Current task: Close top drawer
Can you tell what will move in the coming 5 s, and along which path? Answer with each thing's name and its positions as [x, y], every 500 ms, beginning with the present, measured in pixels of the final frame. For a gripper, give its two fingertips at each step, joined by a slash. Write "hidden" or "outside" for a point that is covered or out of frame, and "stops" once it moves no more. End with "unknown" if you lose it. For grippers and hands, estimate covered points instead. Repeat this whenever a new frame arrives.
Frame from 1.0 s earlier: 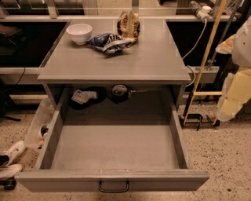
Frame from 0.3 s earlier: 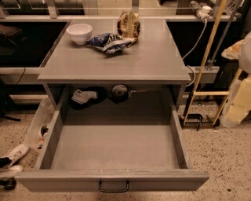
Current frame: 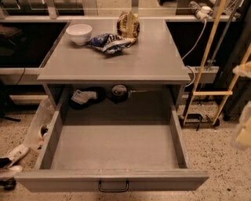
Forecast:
gray top drawer: [115, 138] [115, 138] [115, 138] [115, 138] [115, 138] [115, 138] [115, 138] [114, 133] [114, 129] [115, 118] [115, 117]
black item with white label: [88, 98] [88, 98] [88, 98] [88, 98] [88, 98] [88, 98] [88, 98] [88, 94] [88, 91] [90, 82] [91, 82]
black tape roll: [120, 93] [120, 93] [120, 93] [120, 93] [120, 93] [120, 93] [120, 93] [119, 90] [118, 87] [119, 79] [119, 79]
robot gripper: [233, 71]/[238, 147] [234, 103]/[240, 183] [218, 120]/[232, 199] [214, 125]/[238, 199] [210, 155]/[236, 199] [193, 180]/[218, 199] [185, 183]/[214, 199] [186, 175]/[214, 199] [187, 167]/[215, 199] [181, 152]/[210, 199] [176, 147]/[204, 199]

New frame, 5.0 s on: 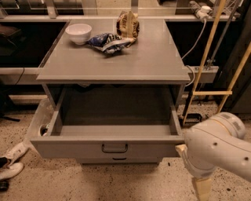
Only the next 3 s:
gray top drawer: [115, 117] [116, 112] [116, 104] [116, 98] [116, 97] [116, 94] [116, 92]
robot gripper: [176, 147]/[204, 199] [174, 141]/[200, 190] [168, 126]/[191, 170] [165, 114]/[186, 157] [164, 111]/[185, 152] [164, 108]/[184, 146] [163, 103]/[181, 135]

